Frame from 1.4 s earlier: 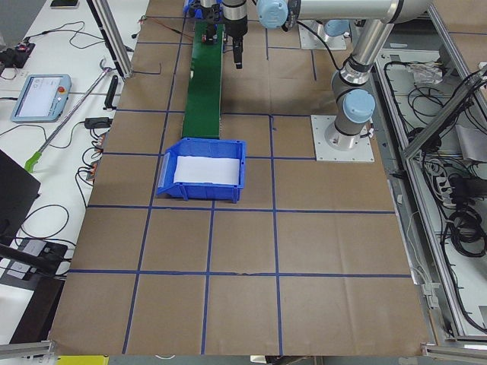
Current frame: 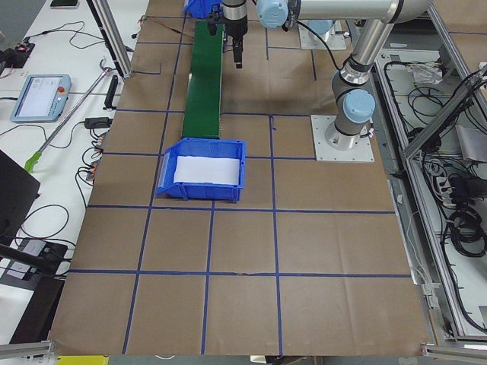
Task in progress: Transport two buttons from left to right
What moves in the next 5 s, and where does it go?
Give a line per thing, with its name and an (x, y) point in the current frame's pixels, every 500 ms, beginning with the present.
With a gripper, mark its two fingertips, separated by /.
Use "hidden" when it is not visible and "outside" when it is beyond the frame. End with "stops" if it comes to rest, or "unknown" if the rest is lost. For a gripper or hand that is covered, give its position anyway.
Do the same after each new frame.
robot's right gripper: outside outside outside (211, 5)/(211, 1) (210, 3)/outside outside outside outside outside outside outside

